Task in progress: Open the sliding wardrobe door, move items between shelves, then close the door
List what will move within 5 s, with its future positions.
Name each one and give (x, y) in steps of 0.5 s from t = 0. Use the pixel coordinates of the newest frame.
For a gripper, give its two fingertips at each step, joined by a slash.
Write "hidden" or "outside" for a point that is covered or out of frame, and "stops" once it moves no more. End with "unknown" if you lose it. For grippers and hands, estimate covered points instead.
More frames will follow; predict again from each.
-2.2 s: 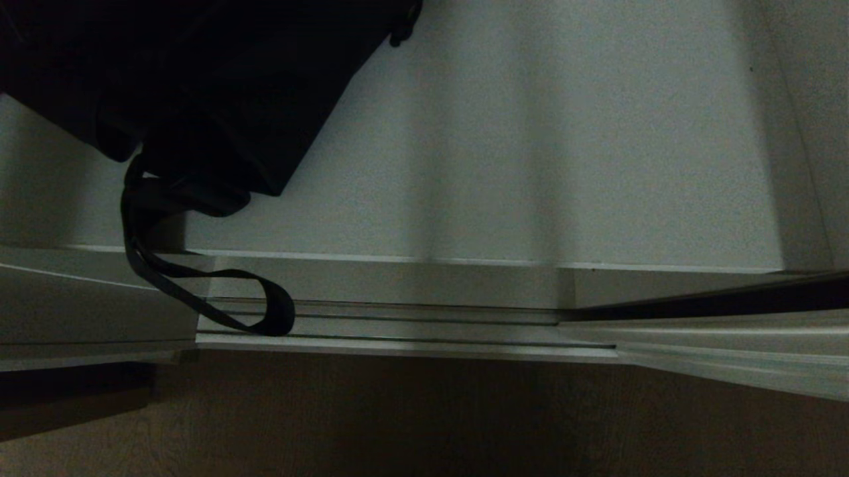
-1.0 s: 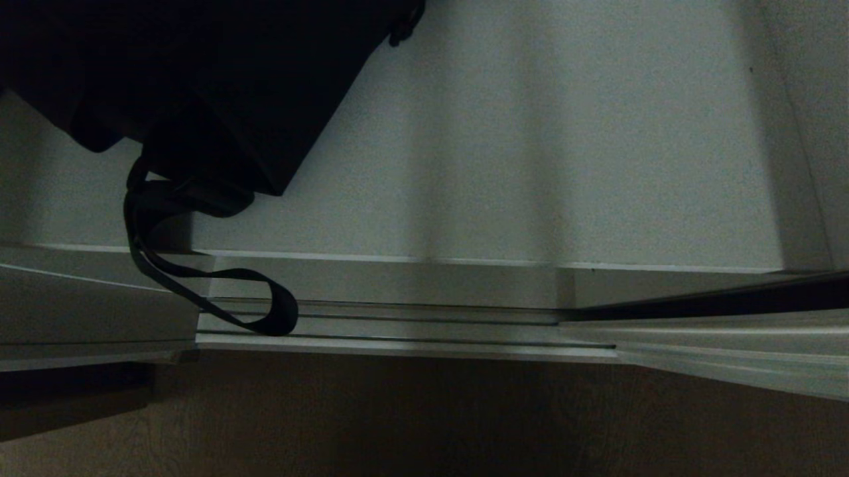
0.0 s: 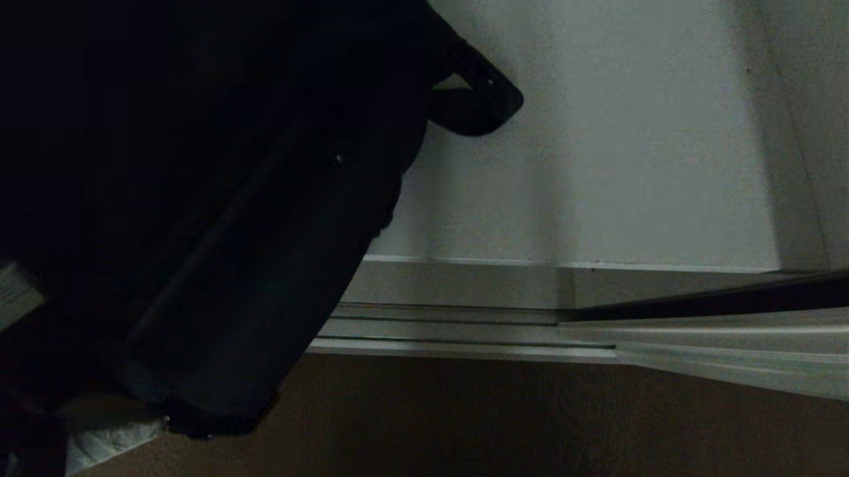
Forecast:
black shoulder bag: (225, 192) (221, 118) (232, 73) (250, 31) (241, 22) (239, 35) (239, 37) (239, 37) (239, 33) (217, 24) (192, 13)
left gripper: (167, 424)/(139, 371) (137, 227)/(131, 193) (173, 105)/(169, 79) (219, 4)/(212, 0) outside outside outside (185, 121)/(177, 63) (238, 40)/(232, 13) outside outside

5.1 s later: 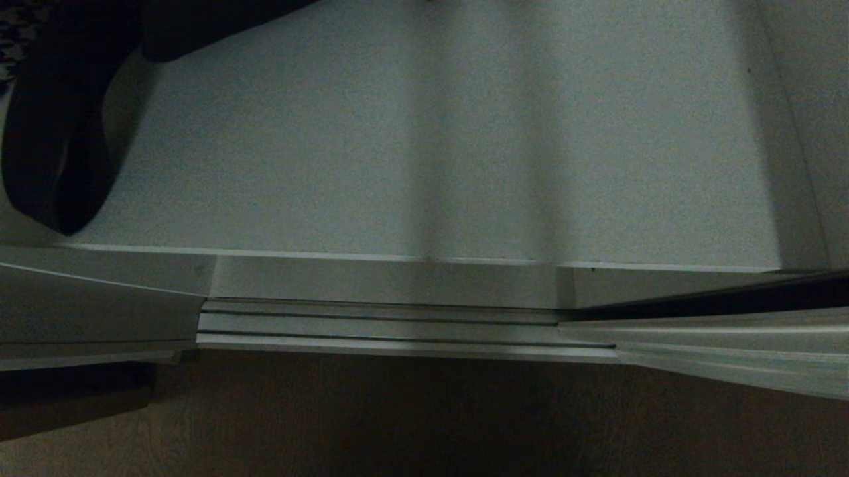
black shoulder bag: (186, 11) (166, 7) (173, 8) (225, 17) (244, 24) (264, 29) (215, 18) (215, 14) (265, 20) (258, 20) (245, 17)

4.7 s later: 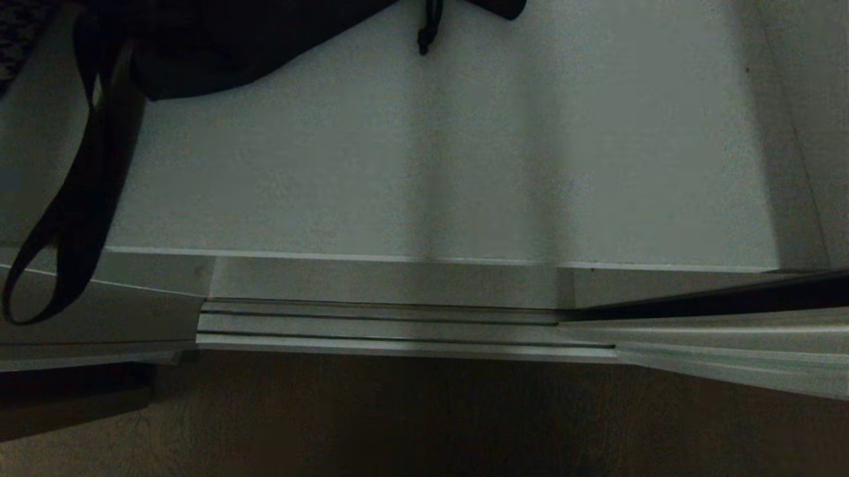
black shoulder bag: (252, 20) (240, 14) (199, 7) (234, 8) (267, 13) (272, 16) (266, 16) (254, 11) stops

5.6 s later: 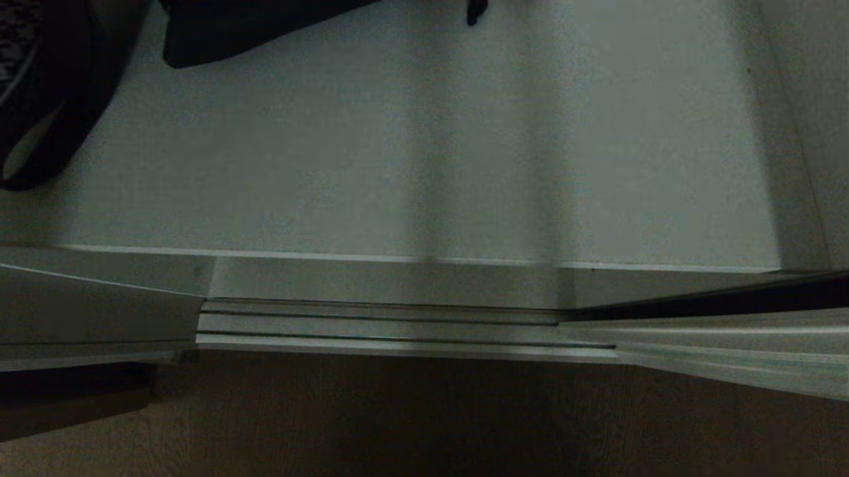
black shoulder bag: (259, 7) (253, 7) (265, 9) (265, 13) (267, 17) stops
left gripper: outside outside outside outside outside (238, 38)/(234, 15) (223, 20)/(219, 3) outside outside outside outside

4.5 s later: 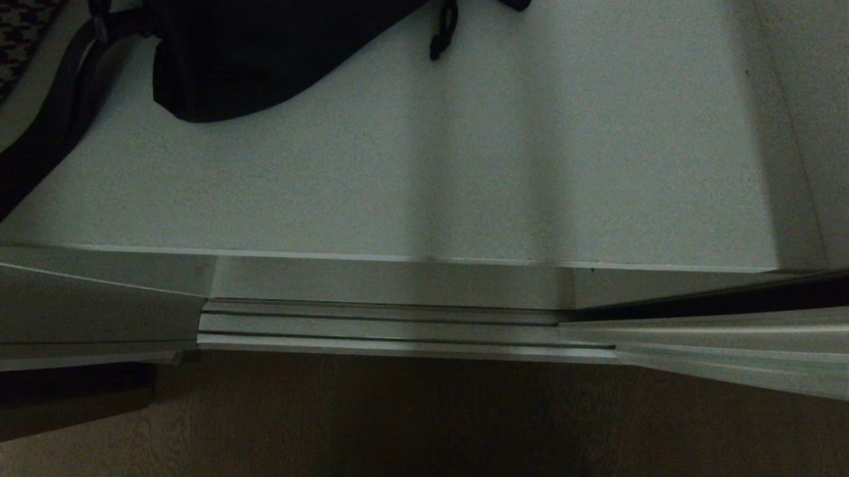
black shoulder bag: (272, 20) (272, 20) (272, 20) (272, 20) (272, 20) (272, 20) (272, 20) (271, 19) (252, 2) (251, 0) (279, 4)

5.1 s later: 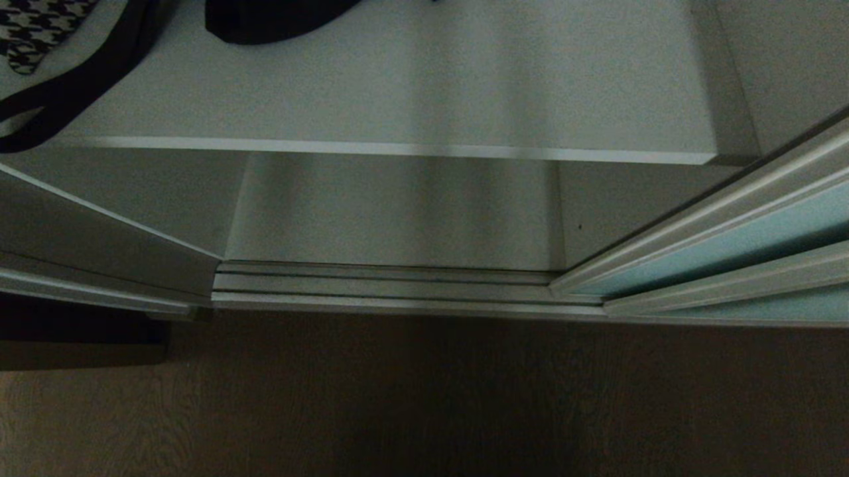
black shoulder bag: (283, 4) (332, 23) (356, 56) (363, 89) (367, 104) (368, 111) stops

